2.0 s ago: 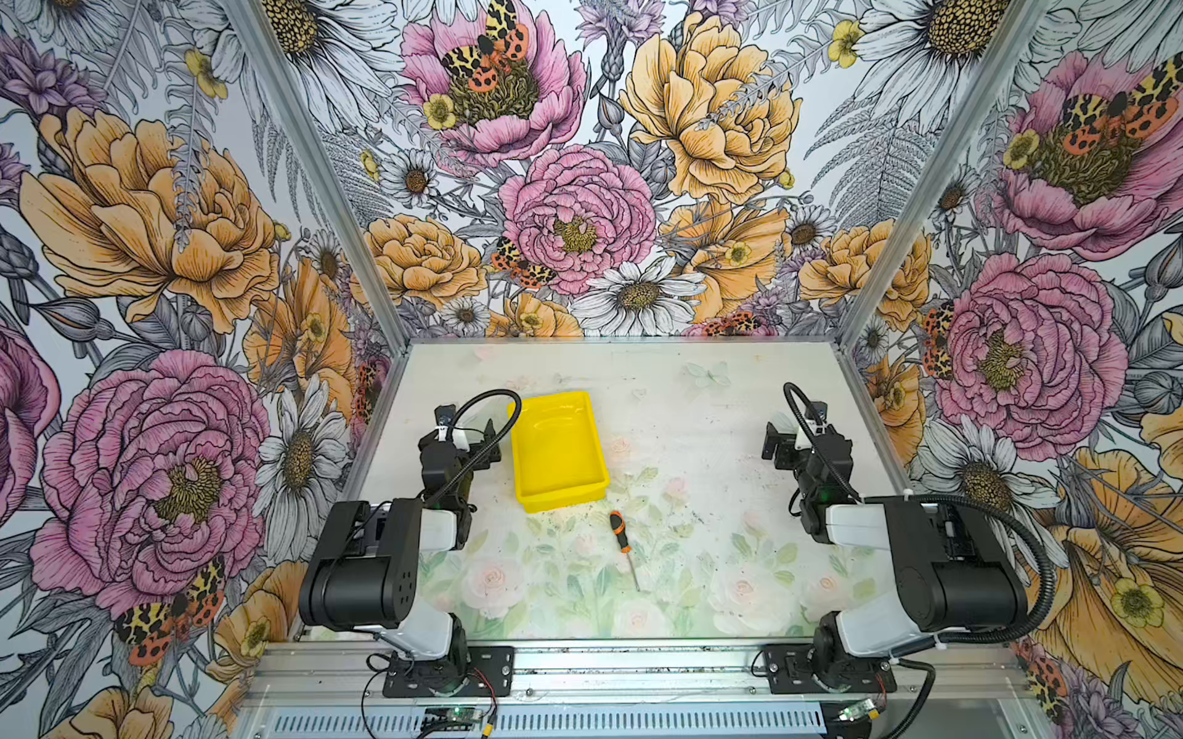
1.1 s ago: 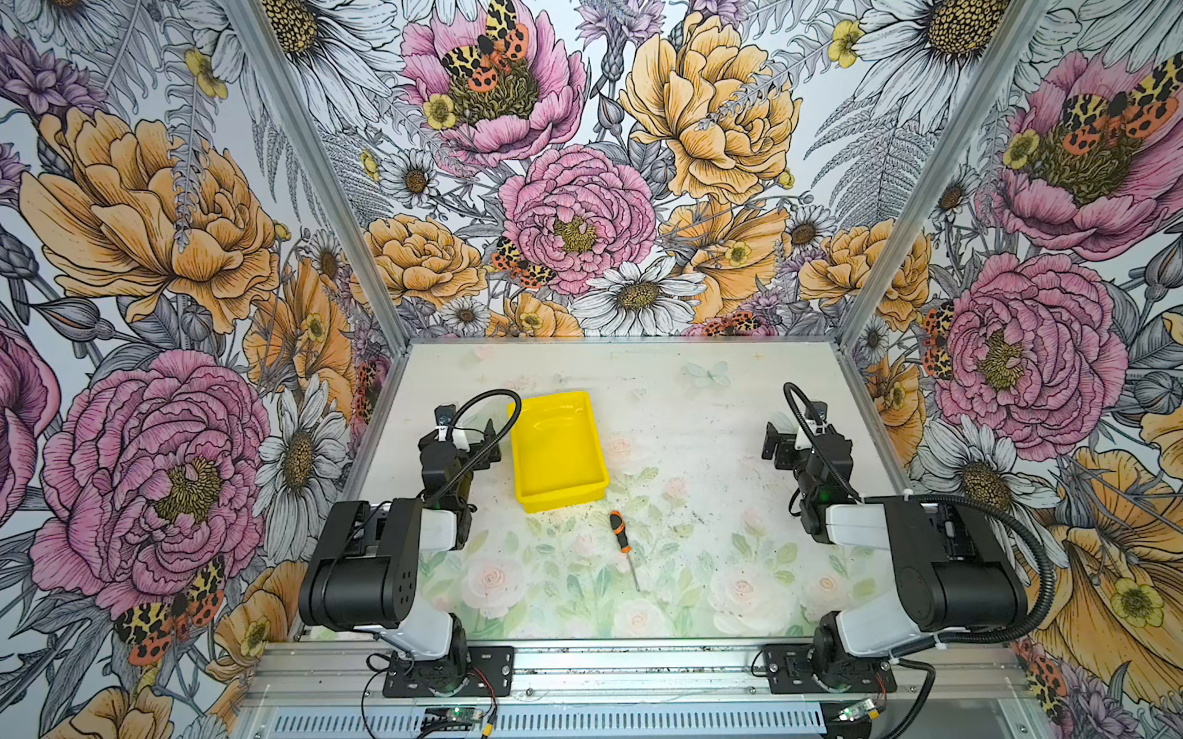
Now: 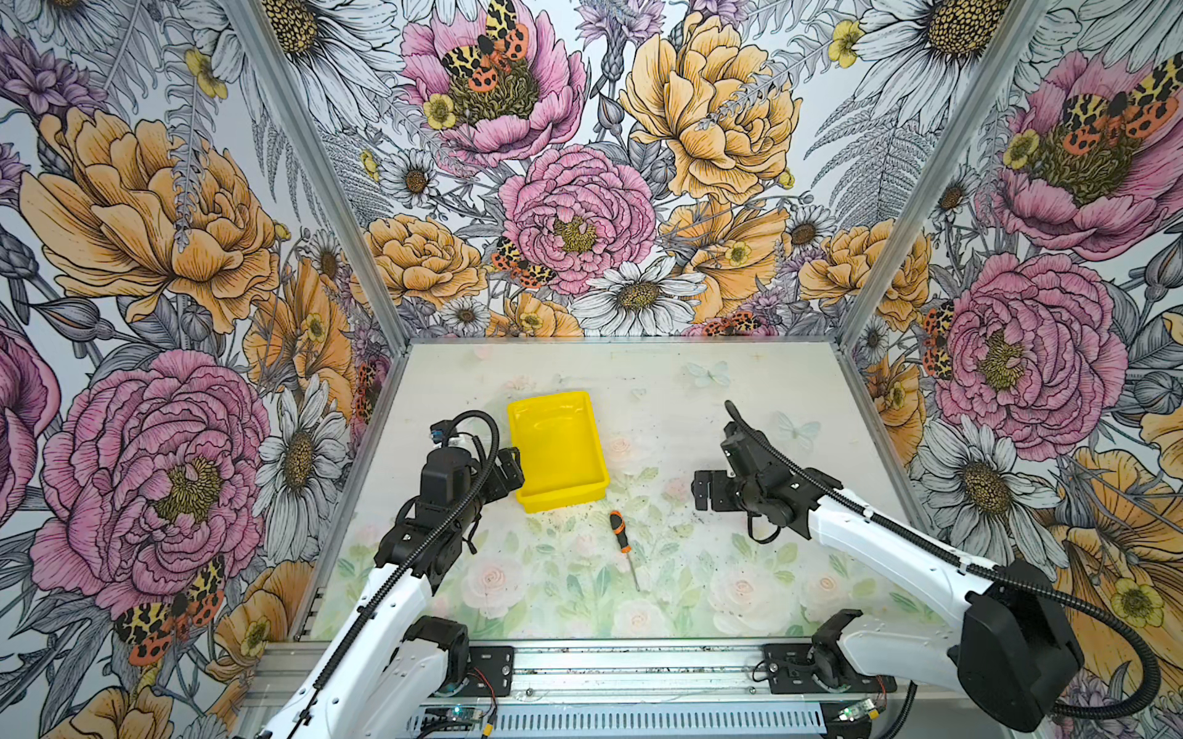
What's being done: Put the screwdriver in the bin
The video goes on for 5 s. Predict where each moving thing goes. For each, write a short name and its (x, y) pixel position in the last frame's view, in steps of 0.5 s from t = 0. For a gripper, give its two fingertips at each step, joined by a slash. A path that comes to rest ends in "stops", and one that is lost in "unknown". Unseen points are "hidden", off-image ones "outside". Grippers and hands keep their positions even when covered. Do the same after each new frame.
screwdriver with black and orange handle: (625, 545) (625, 545) (625, 545) (628, 547) (654, 545) hidden (571, 432) (558, 436) (560, 445) (559, 448) (551, 455)
left gripper: (495, 456)/(518, 471) (530, 491)/(555, 490) (518, 504)/(543, 503) (516, 510)/(542, 508) (512, 510)/(538, 508) (512, 510)/(538, 508) (516, 504)/(543, 499) stops
right gripper: (697, 508)/(697, 475) (621, 549)/(619, 521) (619, 547)/(625, 528) (617, 543)/(628, 534) (645, 543)/(656, 536) (608, 469)/(617, 460) (562, 434)/(573, 427) (549, 436)/(560, 430) (551, 445)/(562, 440) stops

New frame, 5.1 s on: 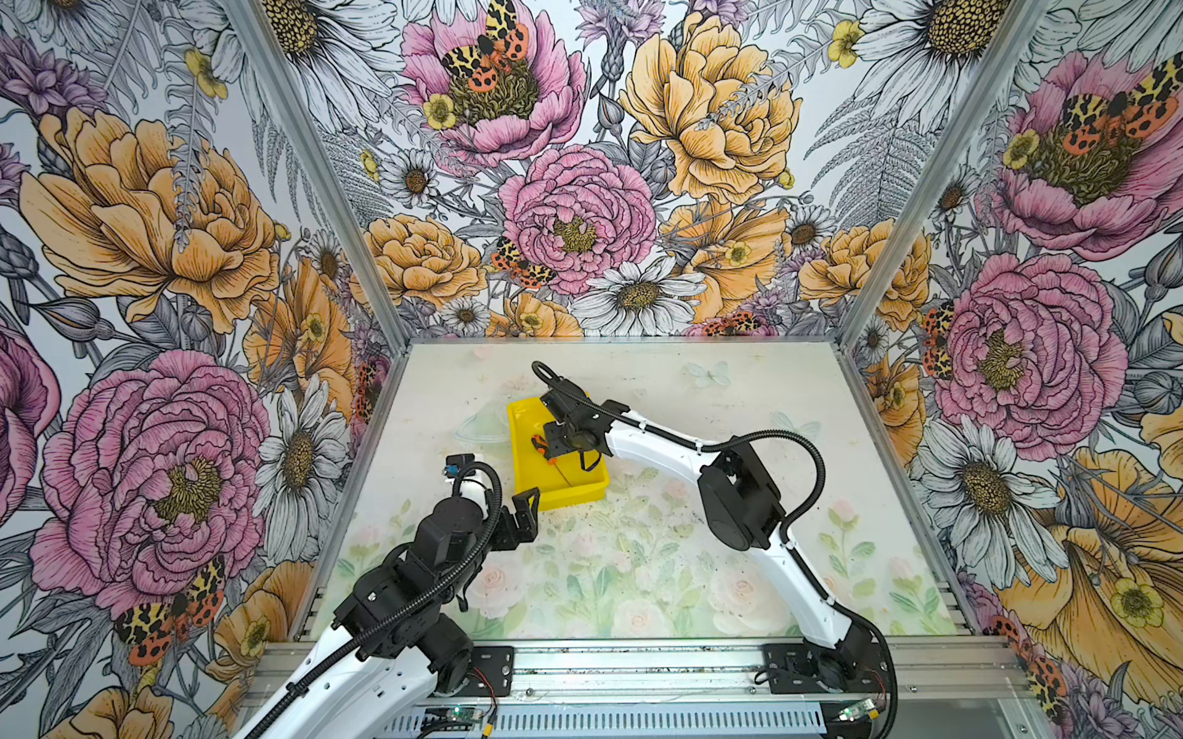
left gripper: (514, 497)/(538, 491) (508, 503)/(532, 493) (497, 504)/(524, 493) (484, 493)/(516, 487) (459, 460)/(495, 463) (452, 444)/(492, 444) (447, 440)/(492, 440) (445, 442)/(490, 440) (442, 440)/(489, 436) stops
right gripper: (549, 449)/(556, 430) (564, 442)/(558, 414) (614, 450)/(609, 418) (690, 454)/(690, 421) (753, 435)/(763, 404) (765, 433)/(776, 405) (771, 453)/(784, 425) (776, 458)/(785, 430) (772, 450)/(780, 423) (763, 453)/(770, 424) (758, 458)/(764, 428)

